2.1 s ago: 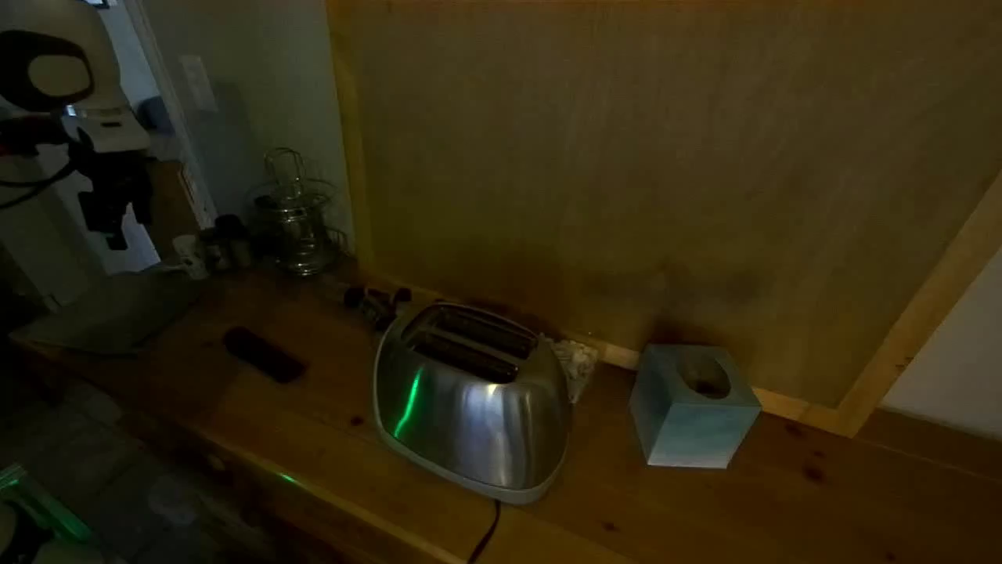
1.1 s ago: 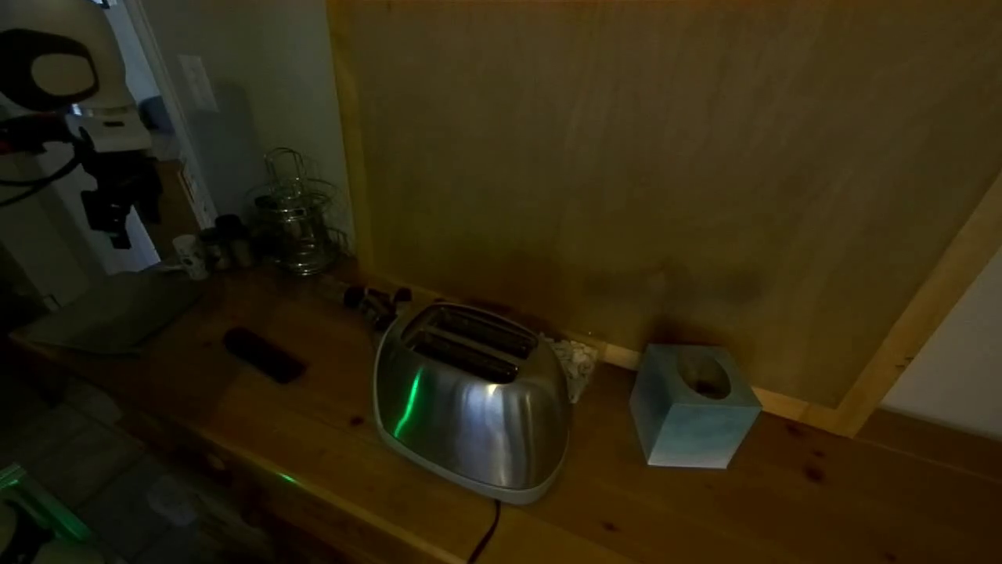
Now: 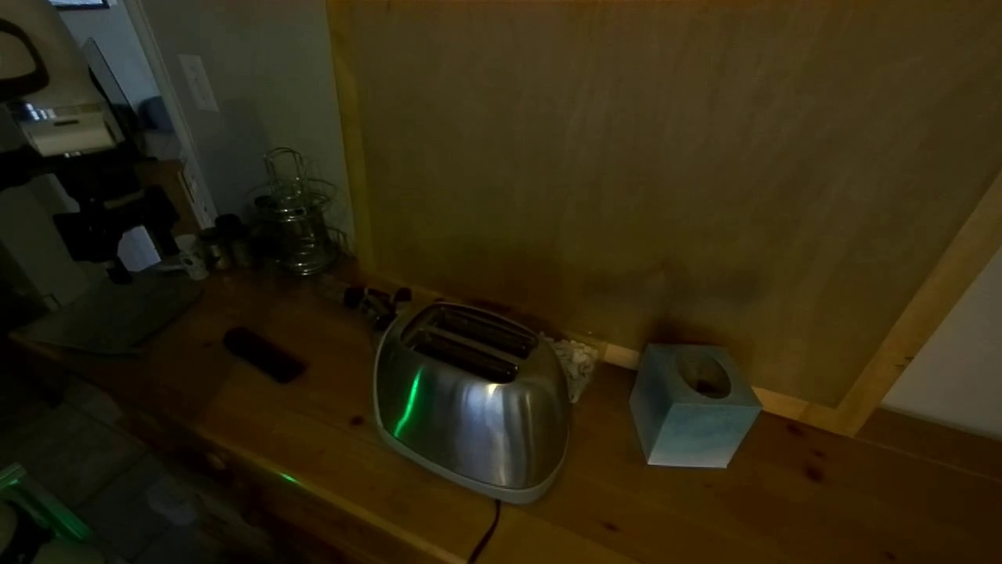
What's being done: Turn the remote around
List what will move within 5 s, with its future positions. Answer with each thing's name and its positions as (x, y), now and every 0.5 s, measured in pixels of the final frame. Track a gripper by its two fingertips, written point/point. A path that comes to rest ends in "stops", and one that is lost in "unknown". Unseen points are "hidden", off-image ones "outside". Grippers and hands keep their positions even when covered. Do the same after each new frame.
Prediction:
black remote control: (263, 354) (263, 354) (263, 354) (263, 354) (263, 354) (263, 354) (263, 354) (262, 354) (261, 354) (252, 342) (243, 335)
gripper: (128, 280)/(173, 254) (149, 286)/(198, 260) (212, 305)/(258, 274) (240, 323)/(282, 289) (250, 346)/(295, 313) (256, 368)/(300, 337) (275, 381)/(310, 355) (278, 386)/(309, 363) (285, 380)/(307, 363) (280, 364)/(301, 347) (270, 357)/(290, 340)

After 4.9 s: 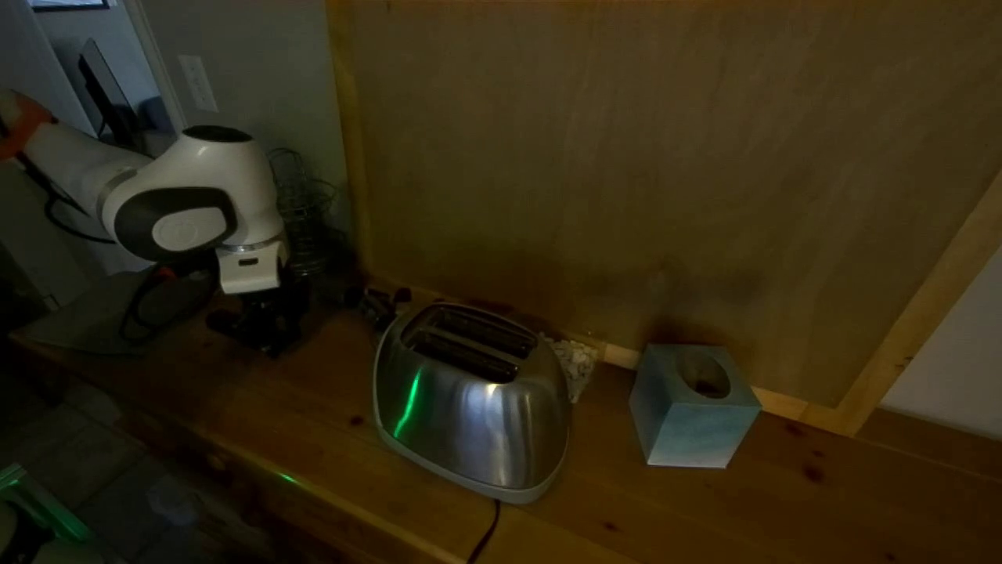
black remote control: (246, 332) (236, 344) stops
gripper: (275, 354)/(295, 338) (262, 368)/(283, 352) (254, 373)/(293, 344) (266, 373)/(295, 352) (282, 365)/(289, 360) (280, 364)/(293, 354) (270, 367)/(303, 341) (271, 359)/(306, 328) (279, 362)/(299, 344) stops

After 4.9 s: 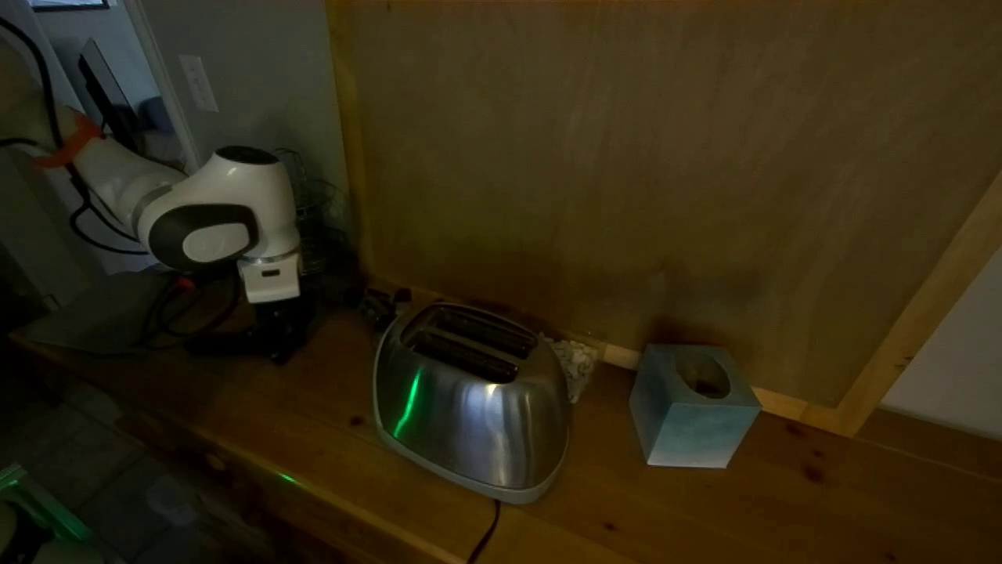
black remote control: (229, 343) (229, 343) (229, 343) (228, 341) (221, 334) (213, 322) (222, 306) (227, 303) (237, 302) stops
gripper: (281, 361)/(300, 343) (272, 362)/(303, 330) (277, 358)/(294, 339) (277, 354)/(291, 337) (262, 338)/(278, 321) (245, 326)/(263, 310) (241, 307)/(263, 291) (238, 306)/(260, 290) (243, 305)/(265, 289) (234, 299)/(257, 282) (234, 296)/(258, 279)

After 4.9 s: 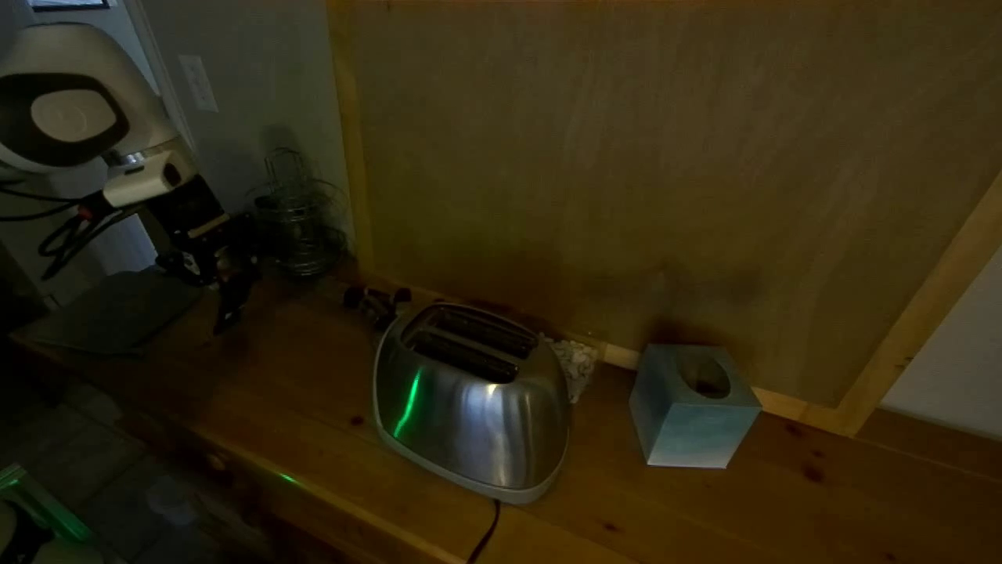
black remote control: (233, 298) (245, 304) (250, 309) (257, 314) (264, 320) (263, 323) (260, 323) (267, 317) (281, 310) (288, 305) (294, 302)
gripper: (233, 296)/(256, 279) (241, 294)/(264, 277) (243, 294)/(267, 276) (245, 277)/(268, 260) (252, 289)/(275, 274) (256, 294)/(279, 279) (252, 293)/(276, 277) (256, 283)/(276, 268) (268, 271)/(286, 259) (274, 255)/(290, 247) (281, 250)/(297, 243)

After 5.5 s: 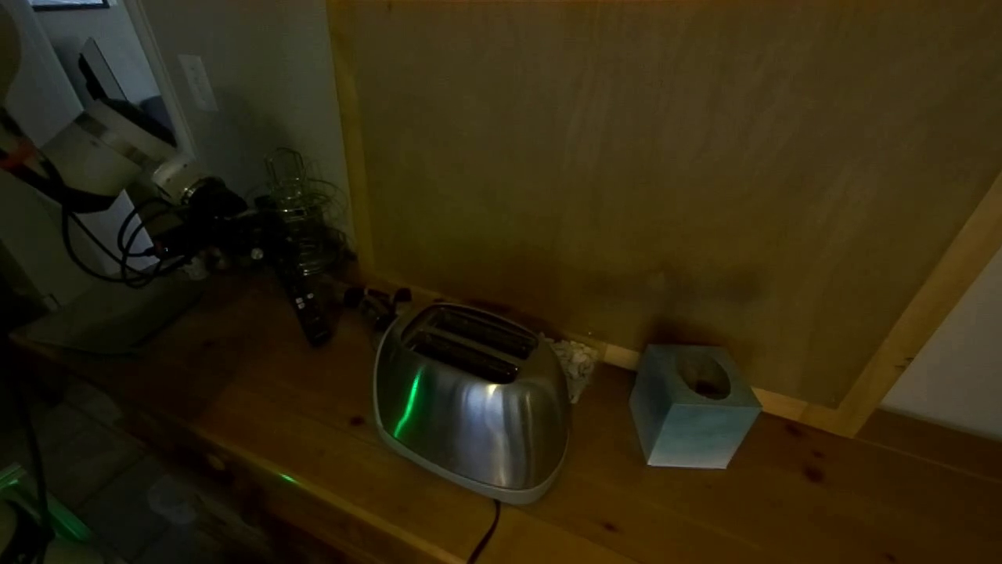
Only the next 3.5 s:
black remote control: (301, 298) (291, 315) (294, 313) (295, 329) (297, 341) stops
gripper: (278, 261)/(296, 253) (265, 278)/(287, 269) (264, 279)/(284, 269) (259, 289)/(279, 279) (252, 302)/(273, 292) (247, 308)/(277, 292) (224, 298)/(267, 276) (202, 296)/(245, 272)

